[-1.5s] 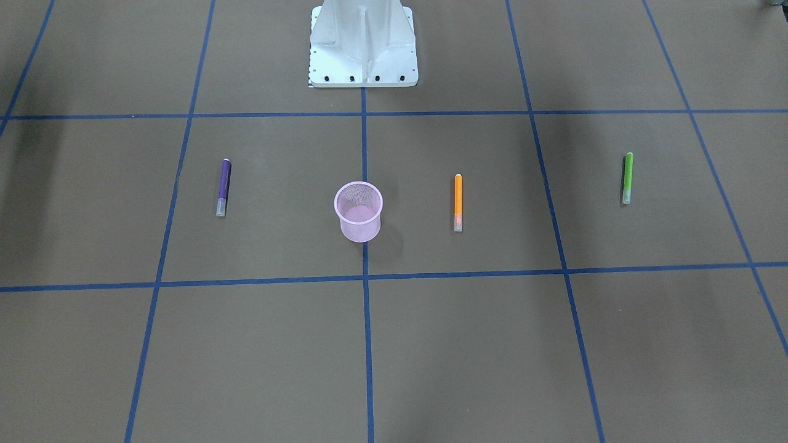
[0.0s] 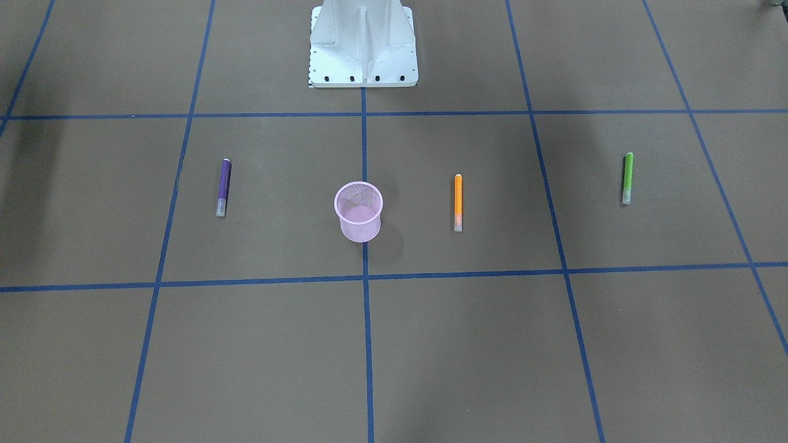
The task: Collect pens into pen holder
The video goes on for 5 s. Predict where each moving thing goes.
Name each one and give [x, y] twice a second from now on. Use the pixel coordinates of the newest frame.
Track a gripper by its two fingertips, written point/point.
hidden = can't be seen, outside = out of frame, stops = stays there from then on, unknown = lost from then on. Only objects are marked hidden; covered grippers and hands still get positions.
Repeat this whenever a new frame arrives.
robot's left gripper: outside [761, 172]/[710, 162] [714, 172]/[667, 165] [676, 173]/[633, 169] [664, 189]/[623, 183] [647, 190]/[610, 185] [642, 192]/[610, 187] [639, 192]/[612, 188] [637, 192]/[613, 189] [635, 192]/[615, 189] [629, 191]/[618, 189]

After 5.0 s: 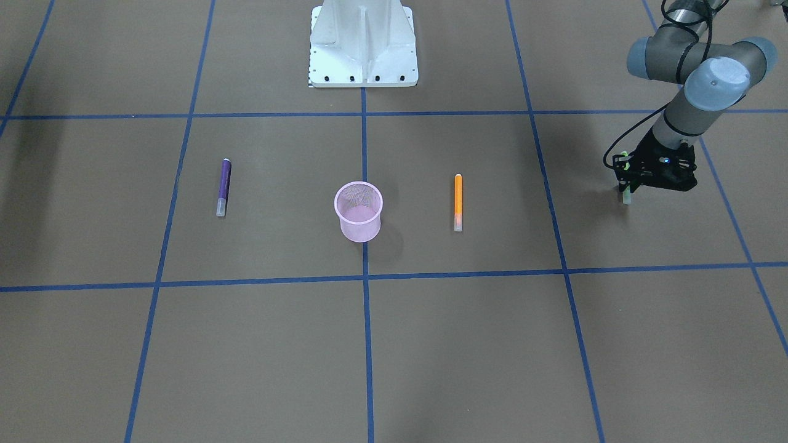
green pen: [627, 178] [620, 178] [614, 177] [592, 187] [558, 203] [525, 220] [509, 228] stops
robot's left gripper: [629, 191]/[619, 189] [622, 186]/[615, 184] [617, 184]/[609, 182] [591, 202]/[582, 199] [553, 225]/[544, 221] [525, 239]/[515, 235] [515, 240]/[505, 236] stops

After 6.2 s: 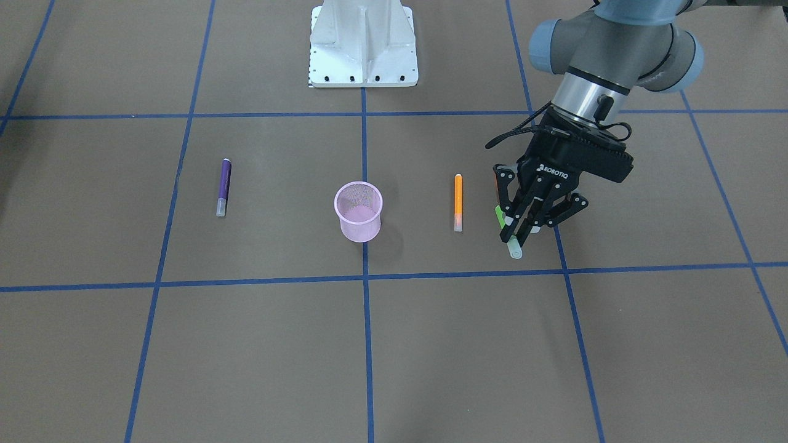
green pen: [507, 231] [501, 230] [494, 229] [461, 219] [409, 200] [384, 199] [372, 206] [360, 213] stops
robot's left gripper: [514, 245]/[504, 242] [514, 245]/[504, 242] [511, 244]/[501, 241] [460, 228]/[450, 224] [406, 206]/[397, 201] [381, 203]/[374, 198] [356, 208]/[349, 203] [359, 219]/[351, 214] [368, 214]/[331, 187] [372, 205]/[328, 174] [434, 228]/[384, 204]
robot's right gripper: outside outside outside outside outside outside outside outside outside outside [22, 252]/[9, 260]

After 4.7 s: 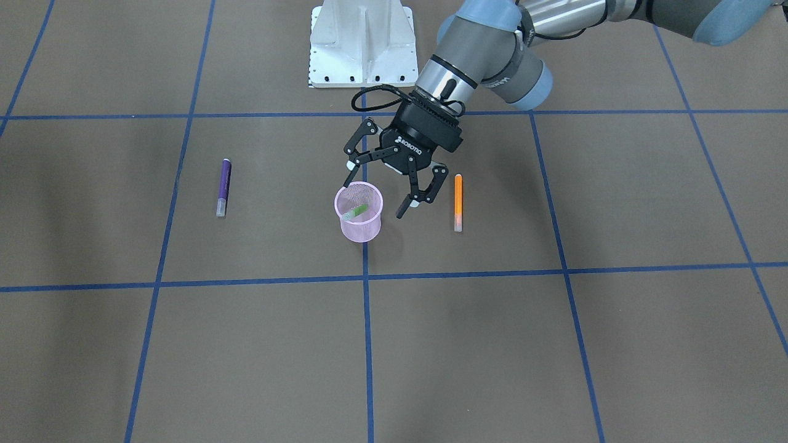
yellow pen: hidden [111, 239] [231, 213] [289, 195] [332, 180] [348, 178] [351, 182] [355, 185] stops
robot's left gripper: [395, 216]/[347, 188] [463, 235]/[412, 214] [506, 237]/[457, 222] [525, 225]/[478, 220] [514, 221]/[470, 218] [498, 214]/[456, 211] [482, 211]/[443, 208] [478, 213]/[443, 210] [473, 212]/[443, 209] [472, 212]/[446, 210] [467, 211]/[446, 210]
robot's right gripper: outside [102, 246]/[90, 253] [241, 215]/[231, 222] [304, 190]/[295, 197] [347, 175]/[339, 182] [356, 178]/[348, 184] [357, 181]/[349, 187] [360, 185]/[352, 191] stops

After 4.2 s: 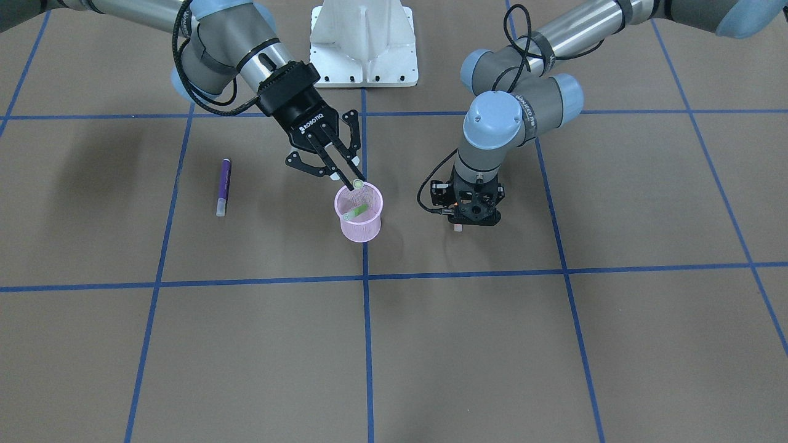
orange pen: [458, 203] [458, 202] [457, 200] [460, 200] [466, 200] [471, 203] [477, 206] [479, 209] [480, 212] [480, 215] [468, 213]
yellow pen: [357, 186] [357, 186] [357, 186] [359, 188] [361, 193] [365, 202] [367, 212] stops
robot's left gripper: [473, 212]/[444, 210] [470, 212]/[446, 210] [464, 208]/[448, 207] [458, 199]/[451, 198] [466, 200]/[458, 200] [475, 204]/[467, 204] [479, 206]/[470, 206] [482, 209]/[473, 209] [487, 211]/[477, 209] [484, 220]/[474, 217] [471, 218]/[461, 215]
robot's right gripper: [363, 184]/[354, 190] [363, 183]/[355, 190] [363, 183]/[355, 190] [363, 183]/[355, 189] [363, 186]/[355, 193] [372, 194]/[364, 200] [375, 192]/[360, 203] [382, 177]/[340, 205] [303, 202]/[252, 220] [238, 224]/[189, 230] [242, 223]/[196, 226]

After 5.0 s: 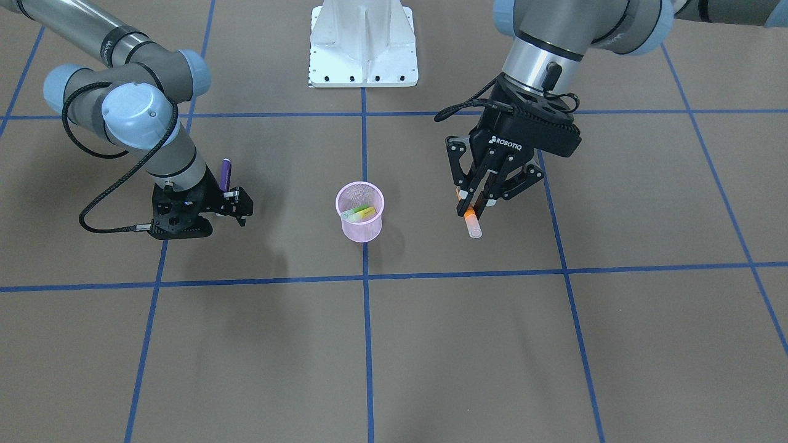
orange pen: [468, 213] [461, 213] [455, 213] [451, 213] [450, 212] [449, 212] [416, 201] [385, 197] [377, 206] [372, 209] [369, 209]
robot's left gripper: [471, 218]/[461, 215] [459, 214]/[449, 211] [456, 215]/[446, 211] [455, 216]/[445, 212] [455, 216]/[445, 213] [455, 215]/[445, 212] [424, 208]/[414, 204] [372, 197]/[363, 192] [370, 213]/[362, 207] [374, 215]/[367, 209] [368, 212]/[361, 207]
robot's right gripper: [242, 223]/[197, 226] [242, 209]/[199, 211] [244, 201]/[204, 203] [237, 201]/[212, 201] [235, 200]/[216, 200] [229, 200]/[221, 200] [232, 197]/[223, 198] [226, 205]/[218, 206] stops

